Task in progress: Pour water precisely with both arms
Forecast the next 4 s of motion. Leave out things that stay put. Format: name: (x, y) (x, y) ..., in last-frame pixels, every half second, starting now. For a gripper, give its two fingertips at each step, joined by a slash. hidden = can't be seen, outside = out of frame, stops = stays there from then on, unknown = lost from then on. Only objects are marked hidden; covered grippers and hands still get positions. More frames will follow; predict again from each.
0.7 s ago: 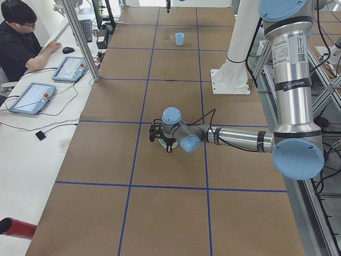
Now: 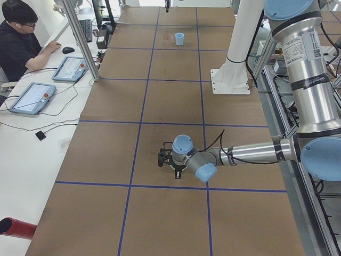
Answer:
robot's left gripper: (177, 173)/(178, 170) (170, 174)/(172, 158) (158, 160)/(160, 144) (139, 166)/(145, 150) (137, 180)/(144, 163) (141, 188)/(148, 169) (142, 185)/(148, 167) (143, 186)/(149, 167) (146, 187)/(152, 169)

